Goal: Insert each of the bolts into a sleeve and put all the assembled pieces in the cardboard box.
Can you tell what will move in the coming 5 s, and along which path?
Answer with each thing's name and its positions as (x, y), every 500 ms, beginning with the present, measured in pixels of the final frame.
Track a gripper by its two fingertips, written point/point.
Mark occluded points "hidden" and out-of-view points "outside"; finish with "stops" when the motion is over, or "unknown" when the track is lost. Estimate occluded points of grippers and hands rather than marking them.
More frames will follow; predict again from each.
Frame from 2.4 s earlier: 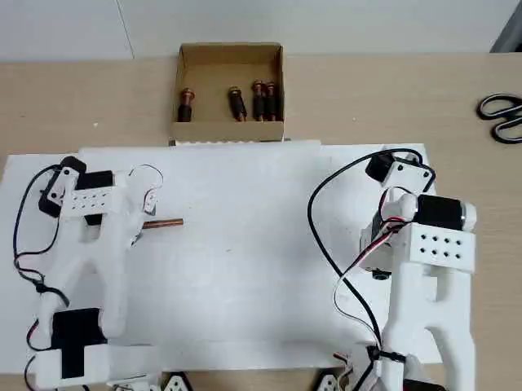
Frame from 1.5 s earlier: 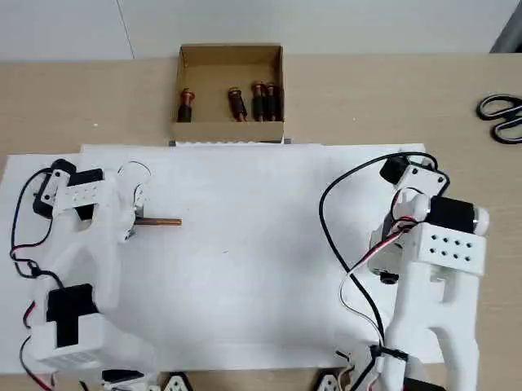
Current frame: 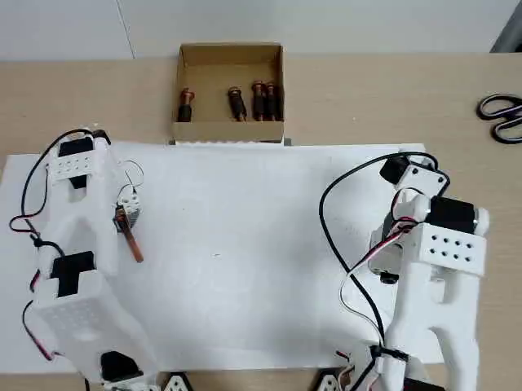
copper bolt: (128, 235) (128, 238) (114, 200) (100, 162) (84, 144) (78, 205) (97, 232) (107, 211) (115, 180) (140, 183) (171, 189)
black sleeve: hidden hidden hidden hidden (376, 222) (365, 245) hidden hidden (272, 234) (259, 234) (247, 239)
left gripper: (114, 220)/(127, 215) (115, 222)/(128, 218) (98, 183)/(113, 178) (81, 144)/(98, 139) (59, 125)/(79, 119) (51, 192)/(71, 183) (71, 223)/(89, 214) (83, 203)/(100, 195) (93, 173)/(108, 166) (120, 176)/(135, 169) (151, 182)/(166, 176)
right gripper: (381, 236)/(396, 243) (381, 236)/(396, 243) (375, 232)/(391, 235) (369, 227)/(387, 228) (365, 226)/(385, 224) (354, 245)/(374, 242) (326, 246)/(344, 239) (296, 243)/(312, 234) (266, 239)/(281, 229) (252, 238)/(267, 226) (239, 242)/(255, 229)

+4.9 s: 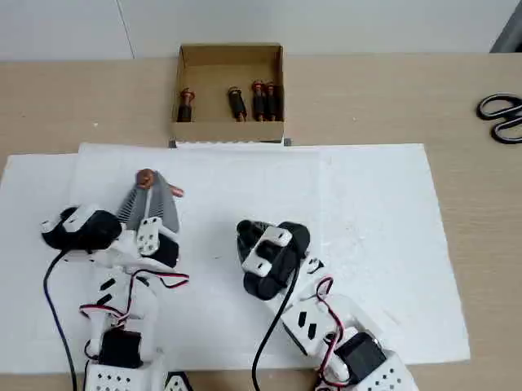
copper bolt: (161, 185) (184, 200) (195, 213) (211, 226) (217, 229) (218, 232) (217, 234) (217, 235) (232, 253) (238, 258) (244, 260)
black sleeve: (249, 235) (247, 250) (248, 254) (249, 254) (241, 261) (245, 257) (242, 256) (237, 257) (237, 259) hidden (241, 258)
left gripper: (141, 178)/(156, 171) (162, 191)/(177, 184) (174, 201)/(189, 196) (193, 213)/(208, 209) (197, 214)/(213, 210) (198, 216)/(214, 213) (199, 218)/(214, 215) (200, 220)/(215, 216) (215, 236)/(232, 237) (219, 243)/(240, 252) (215, 241)/(248, 255)
right gripper: (241, 237)/(257, 224) (239, 253)/(254, 241) (241, 258)/(256, 246) (242, 258)/(256, 246) (234, 265)/(248, 253) (238, 262)/(253, 249) (235, 260)/(249, 247) (229, 259)/(244, 246) (229, 259)/(244, 245) (230, 259)/(245, 245) (232, 258)/(248, 244)

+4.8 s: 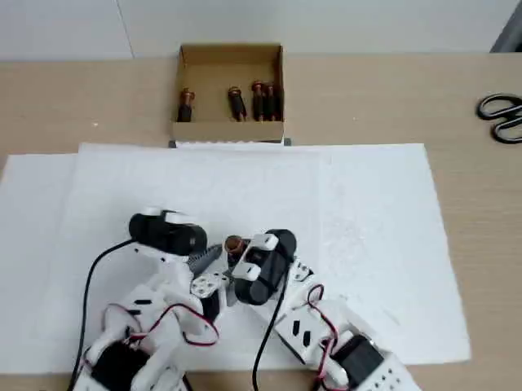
copper bolt: (244, 260) (243, 260) (266, 246) (289, 233) (306, 230) (314, 223) (312, 193) (292, 136) (266, 86) (254, 89) (245, 94)
black sleeve: (241, 258) hidden hidden hidden hidden (316, 216) (311, 192) (292, 135) (266, 84) (253, 86) (243, 91)
left gripper: (221, 246)/(250, 266) (206, 234)/(246, 239) (189, 231)/(217, 235) (172, 228)/(189, 230) (162, 225)/(174, 227) stops
right gripper: (232, 258)/(248, 244) (232, 258)/(248, 244) (256, 245)/(272, 233) (279, 232)/(296, 223) (297, 228)/(314, 222) (304, 219)/(323, 215) (300, 190)/(320, 186) (283, 139)/(300, 133) (258, 91)/(273, 86) (248, 91)/(264, 86) (247, 93)/(266, 87)

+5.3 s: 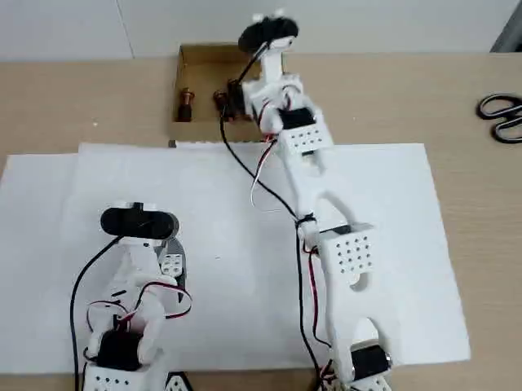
copper bolt with black sleeve: (226, 108) (216, 111) stops
right gripper: (246, 94)/(267, 87) (269, 85)/(289, 81) (307, 96)/(330, 94) (329, 159)/(349, 157) (347, 234)/(362, 232) (348, 236)/(361, 234) stops

